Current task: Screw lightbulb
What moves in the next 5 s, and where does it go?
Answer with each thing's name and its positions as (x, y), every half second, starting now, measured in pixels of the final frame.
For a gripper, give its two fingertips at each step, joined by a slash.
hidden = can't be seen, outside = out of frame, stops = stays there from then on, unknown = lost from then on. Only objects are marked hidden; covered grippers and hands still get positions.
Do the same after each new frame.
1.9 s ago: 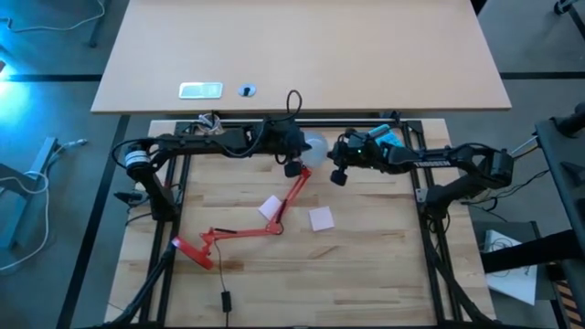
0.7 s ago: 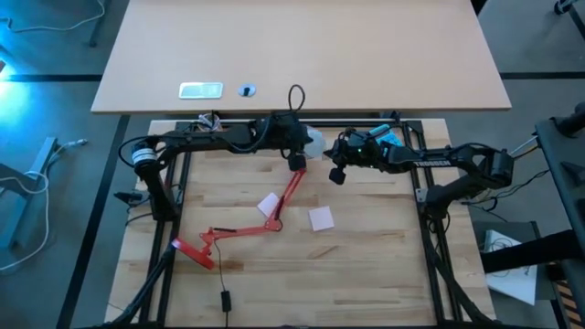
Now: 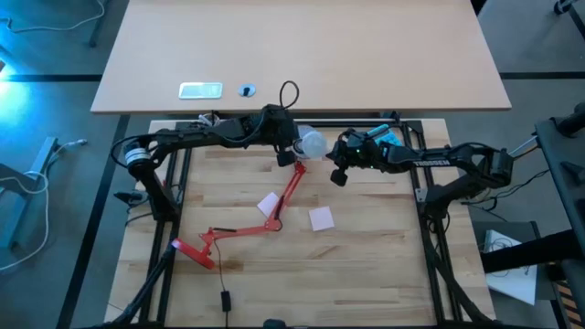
right gripper: (324, 156)/(325, 153) (319, 154)/(320, 151) (317, 150)/(318, 147) (317, 150)/(318, 147) (316, 153)/(317, 149) (318, 154)/(320, 148) (322, 154)/(324, 143) (322, 157)/(324, 143) (320, 158)/(323, 145) (317, 159)/(321, 146) (316, 151)/(320, 138)

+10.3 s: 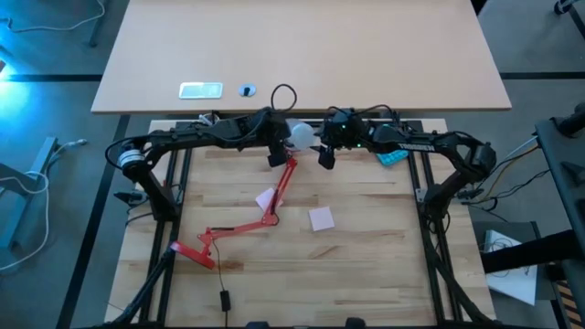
left gripper: (294, 147)/(295, 136) (294, 148)/(295, 137) (294, 147)/(294, 136) (294, 147)/(294, 136) (289, 150)/(291, 137) (286, 151)/(287, 136) (286, 151)/(286, 134) (285, 148)/(284, 132) (284, 146)/(282, 131) stops

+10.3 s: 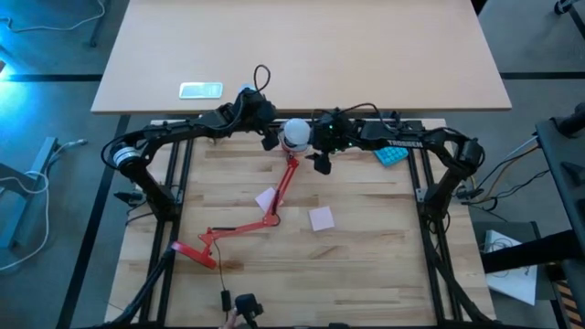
left gripper: (282, 133)/(283, 121) (281, 132)/(283, 121) (280, 132)/(282, 121) (280, 132)/(282, 121) (283, 135)/(284, 122) (281, 137)/(282, 122) (285, 139)/(285, 123) (285, 140)/(285, 124) (284, 141)/(283, 124) stops

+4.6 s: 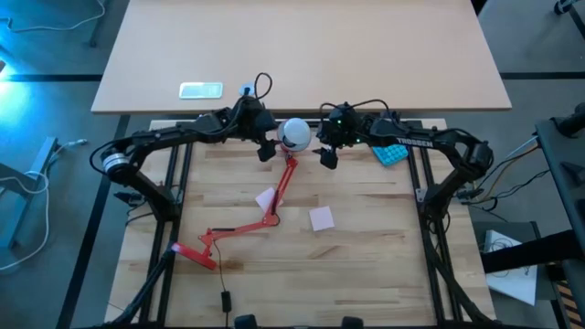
right gripper: (312, 151)/(315, 135) (312, 148)/(316, 133) (313, 147)/(317, 131) (313, 147)/(317, 131) (315, 148)/(319, 132) (322, 138)/(326, 123) (316, 135)/(319, 121) (311, 130)/(314, 121) (307, 125)/(309, 121) stops

